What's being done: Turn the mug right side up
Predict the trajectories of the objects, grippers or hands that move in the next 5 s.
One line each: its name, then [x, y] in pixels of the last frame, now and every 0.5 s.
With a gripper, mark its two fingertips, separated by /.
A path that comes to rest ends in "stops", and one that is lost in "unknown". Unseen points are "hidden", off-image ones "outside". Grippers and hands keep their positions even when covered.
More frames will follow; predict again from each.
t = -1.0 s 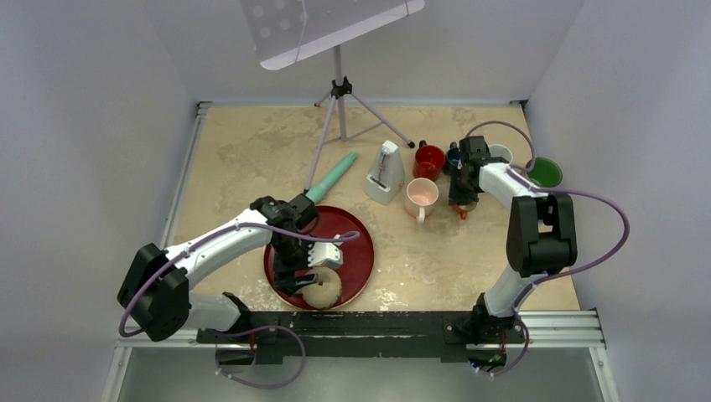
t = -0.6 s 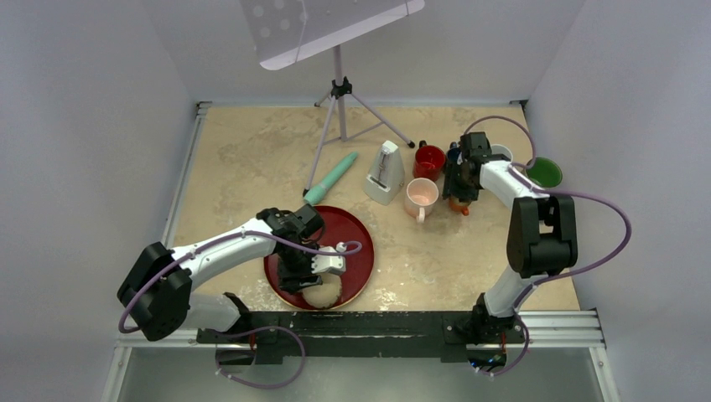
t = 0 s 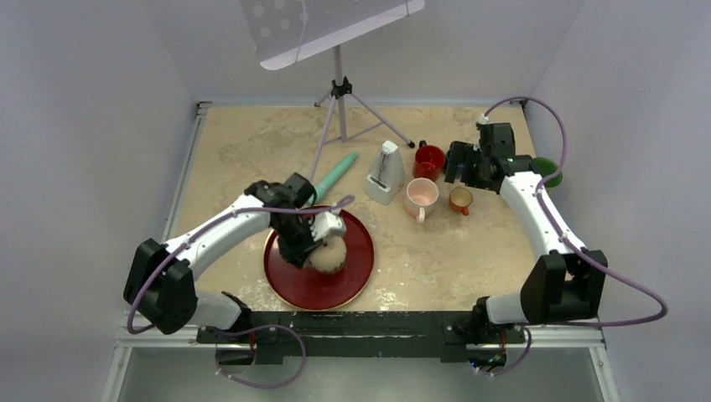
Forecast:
beige round mug: [327, 254] [362, 166] [387, 147] [422, 149] [496, 181] [505, 213] stops
small orange cup: [460, 200] [460, 200] [460, 200] [460, 200] [460, 200] [456, 198] [447, 193] [448, 193] [452, 209] stops
robot's left gripper: [301, 262]/[302, 266] [348, 187]/[349, 190] [374, 182]/[375, 183] [354, 172]/[368, 190] [316, 181]/[337, 204] [311, 183]/[332, 207] [273, 181]/[299, 205] [260, 201]/[288, 224] stops
robot's right gripper: [448, 178]/[480, 184] [400, 168]/[416, 152] [389, 167]/[390, 155] [435, 128]/[436, 128] [489, 197]/[491, 198] [481, 209]/[483, 210] [479, 178]/[509, 190] [460, 157]/[486, 164] [448, 184]/[466, 186] [452, 197]/[473, 199] [456, 208]/[470, 208]

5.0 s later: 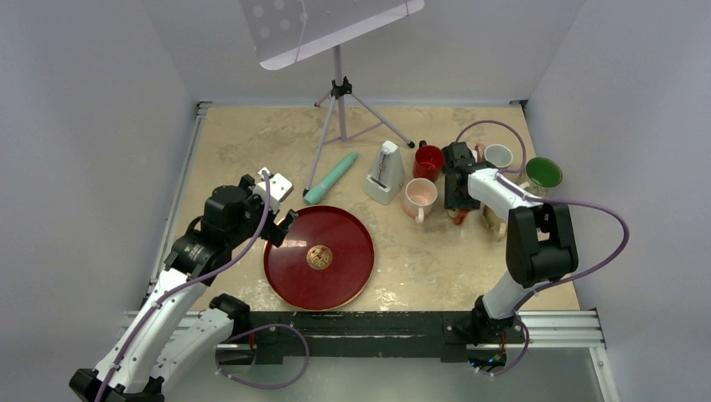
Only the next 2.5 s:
robot's left gripper: [263, 198]/[291, 221] [263, 198]/[291, 221] [264, 204]/[293, 225] [246, 202]/[280, 211] [225, 208]/[259, 204] [222, 221]/[255, 214]
robot's right gripper: [456, 208]/[470, 208] [457, 205]/[459, 205] [457, 202]/[463, 204] [458, 163]/[480, 165] [459, 178]/[487, 175] [467, 182]/[495, 182]

